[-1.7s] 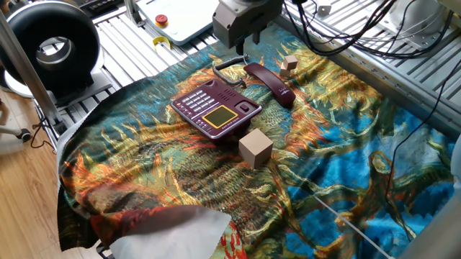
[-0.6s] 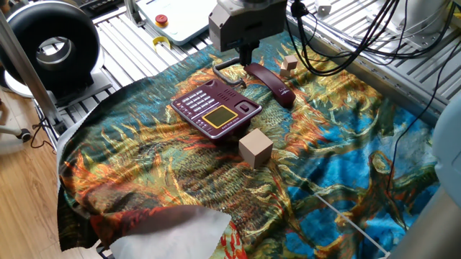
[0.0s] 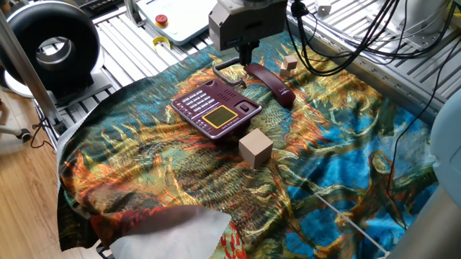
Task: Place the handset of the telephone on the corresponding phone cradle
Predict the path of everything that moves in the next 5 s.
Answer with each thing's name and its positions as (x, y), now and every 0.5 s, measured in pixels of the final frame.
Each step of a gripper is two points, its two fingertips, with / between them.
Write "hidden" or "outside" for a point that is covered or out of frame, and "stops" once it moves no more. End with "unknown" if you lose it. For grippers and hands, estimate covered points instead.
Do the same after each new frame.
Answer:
gripper: (246, 63)/(249, 62) (247, 62)/(250, 61) (251, 61)/(254, 60) (246, 56)/(249, 55) (244, 54)/(246, 53) (248, 48)/(250, 47) (254, 41)/(256, 40) (264, 36)/(267, 35) (276, 31)/(278, 30) (278, 34)/(280, 33) (277, 37)/(279, 36)

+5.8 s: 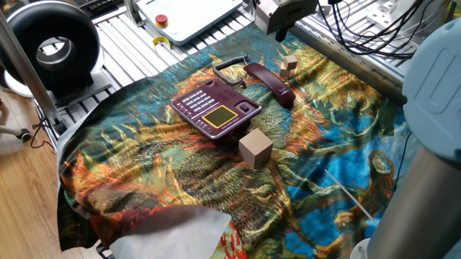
gripper: (279, 40)/(281, 39) (286, 44)/(288, 43) (284, 46)/(286, 45) (281, 48)/(284, 47) (278, 50)/(280, 49) (271, 54)/(273, 53) (261, 61)/(270, 57) (257, 65)/(269, 60) (253, 67)/(271, 60) (253, 70)/(271, 61) (256, 73)/(273, 65)

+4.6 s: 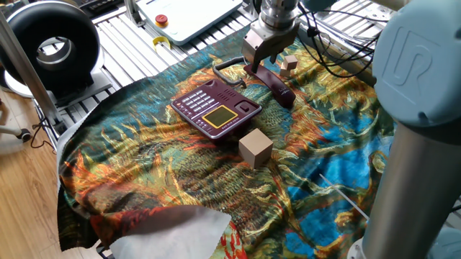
gripper: (254, 70)/(271, 62) (256, 74)/(273, 65) (256, 75)/(273, 67) (258, 78)/(274, 70) (258, 81)/(275, 72) (259, 82)/(275, 74) (259, 83)/(275, 75) (259, 84)/(275, 76) (258, 85)/(274, 76) (260, 84)/(271, 79) (264, 83)/(271, 80)

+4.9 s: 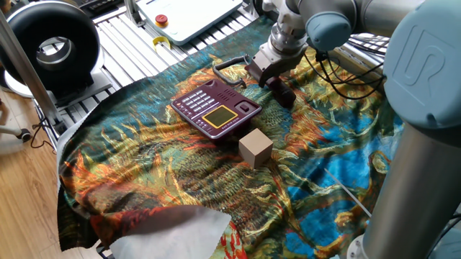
maroon telephone handset: (272, 83) (272, 83) (272, 82) (269, 80) (266, 77) (264, 74) (261, 70) (258, 68) (252, 70) (247, 75) (243, 81)
gripper: (261, 84)/(273, 79) (267, 82)/(269, 81) (265, 80)/(267, 79) (262, 79)/(264, 78) (261, 76)/(263, 76) (259, 73)/(261, 72) (257, 70)/(259, 69) (252, 68)/(254, 67) (247, 67)/(249, 67) (242, 73)/(244, 72) (235, 84)/(237, 84)

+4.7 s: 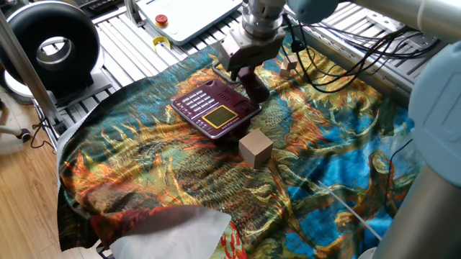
maroon telephone handset: (246, 76) (241, 85) (238, 91) (238, 92) (238, 93) (237, 92) (235, 91) stops
gripper: (241, 75)/(243, 75) (234, 86)/(236, 85) (232, 90)/(234, 90) (233, 93)/(235, 92) (232, 93)/(235, 93) (231, 92)/(234, 92) (229, 92)/(231, 91) (229, 91)/(231, 90) (229, 91)/(232, 91) (226, 92)/(233, 90) (221, 94)/(234, 89)

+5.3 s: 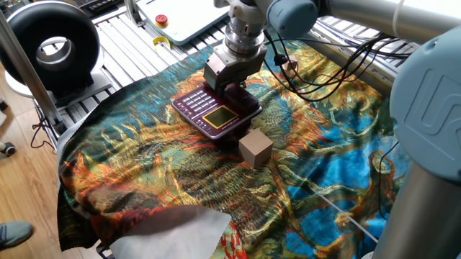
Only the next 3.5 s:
gripper: (220, 94)/(233, 89) (223, 95)/(236, 90) (223, 96)/(236, 91) (214, 99)/(241, 89) (214, 98)/(241, 88) (222, 87)/(242, 79) (240, 68)/(248, 64) (254, 59)/(256, 58)

